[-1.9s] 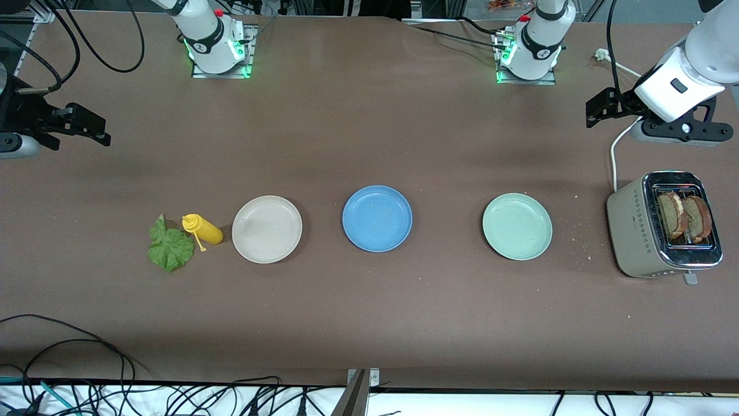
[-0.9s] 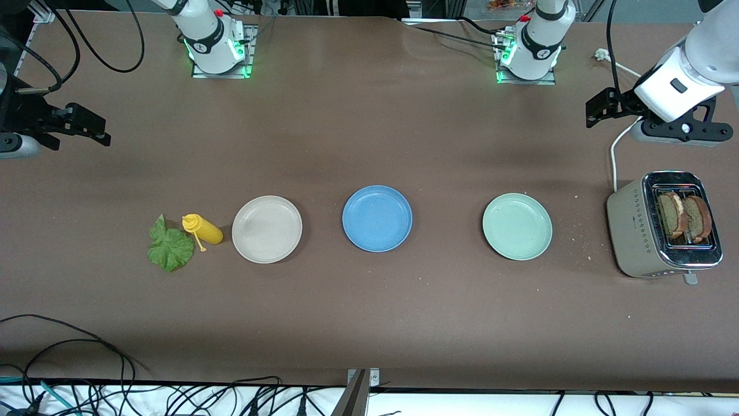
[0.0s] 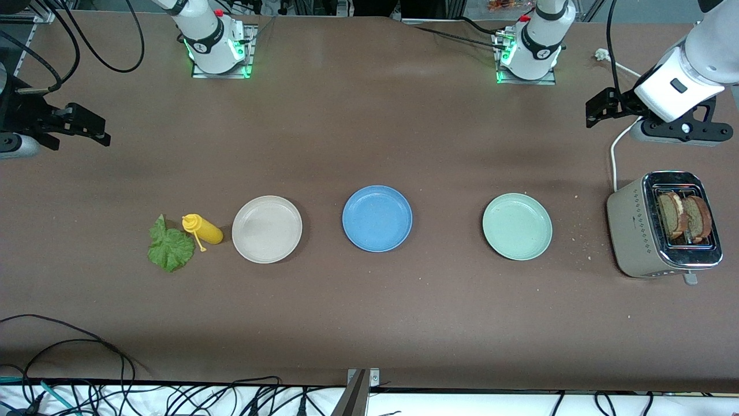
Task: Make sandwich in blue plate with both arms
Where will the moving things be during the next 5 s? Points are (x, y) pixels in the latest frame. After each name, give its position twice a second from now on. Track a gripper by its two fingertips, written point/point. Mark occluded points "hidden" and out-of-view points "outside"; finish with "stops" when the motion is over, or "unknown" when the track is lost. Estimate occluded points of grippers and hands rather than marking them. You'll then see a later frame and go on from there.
slice of brown bread: (671, 216) (671, 216) (671, 216) (671, 216) (671, 216) (671, 216) (676, 214) (691, 209) (654, 206) (539, 203) (430, 206)
robot's left gripper: (589, 123)/(635, 127) (590, 125)/(636, 129) (648, 163)/(693, 168) (681, 212)/(727, 218) (672, 219)/(713, 223) (658, 212)/(690, 216) (669, 214)/(676, 214) (697, 208)/(704, 208) (685, 189)/(690, 190) (550, 183)/(554, 184) (435, 193)/(438, 193)

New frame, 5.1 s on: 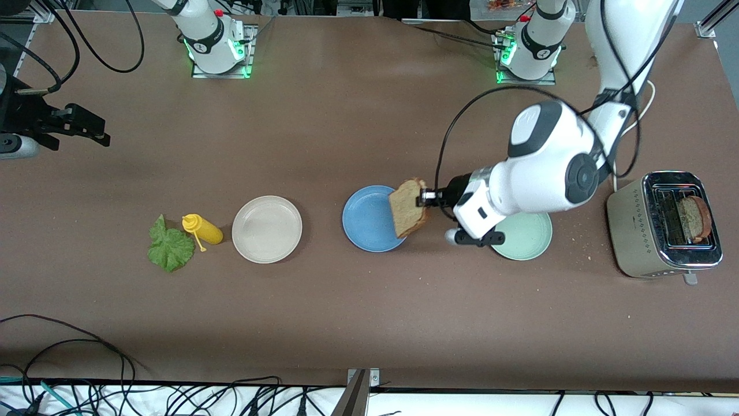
slice of brown bread: (408, 208) (372, 212) (374, 215) (375, 217) (381, 220) stops
robot's left gripper: (417, 201)/(420, 201) (381, 210)/(383, 210) (384, 214)/(386, 214) (382, 219)/(395, 218) (398, 226)/(422, 229) (449, 229)/(484, 237) (528, 217)/(571, 222) (553, 185)/(600, 188) (568, 159)/(615, 160) (585, 138)/(634, 142) (589, 118)/(638, 123)
robot's right gripper: (59, 145)/(106, 142) (58, 145)/(105, 142) (58, 145)/(105, 142) (57, 145)/(105, 142) (57, 145)/(105, 142) (57, 145)/(105, 142) (52, 146)/(99, 144) (38, 152)/(84, 152) (46, 162)/(91, 163) (61, 174)/(104, 174) (92, 206)/(131, 205)

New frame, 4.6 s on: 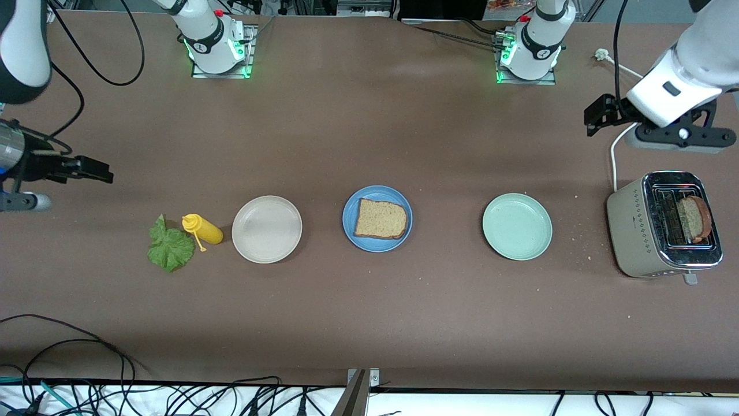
green lettuce leaf: (170, 246) (170, 246) (170, 246) (170, 246) (170, 246) (170, 248) (172, 254) (169, 252) (167, 239) (177, 225) (187, 212)
robot's right gripper: (67, 179)/(109, 179) (94, 212)/(133, 209) (121, 224)/(154, 221) (148, 218)/(178, 215) (143, 225)/(174, 221) (141, 233)/(171, 229) (154, 237)/(169, 235) (162, 232)/(163, 232) (155, 219)/(156, 219) (142, 198)/(143, 198) (150, 179)/(151, 179)

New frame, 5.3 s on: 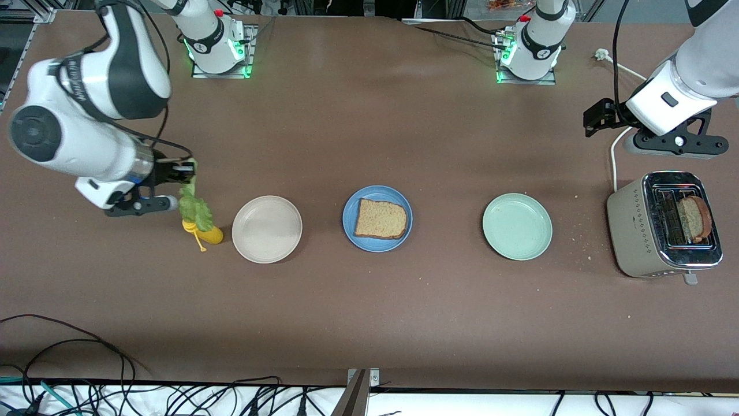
green lettuce leaf: (194, 203) (252, 209) (310, 214) (345, 219) (359, 224) (365, 225) (367, 225) stops
robot's right gripper: (185, 180)/(186, 180) (253, 183)/(254, 183) (316, 183)/(317, 183) (358, 188)/(359, 188) (369, 199)/(370, 199) (371, 203)/(372, 204) (373, 203)/(375, 205) (369, 194)/(390, 209) (375, 191)/(400, 209) (363, 181)/(391, 200) (296, 167)/(330, 178)

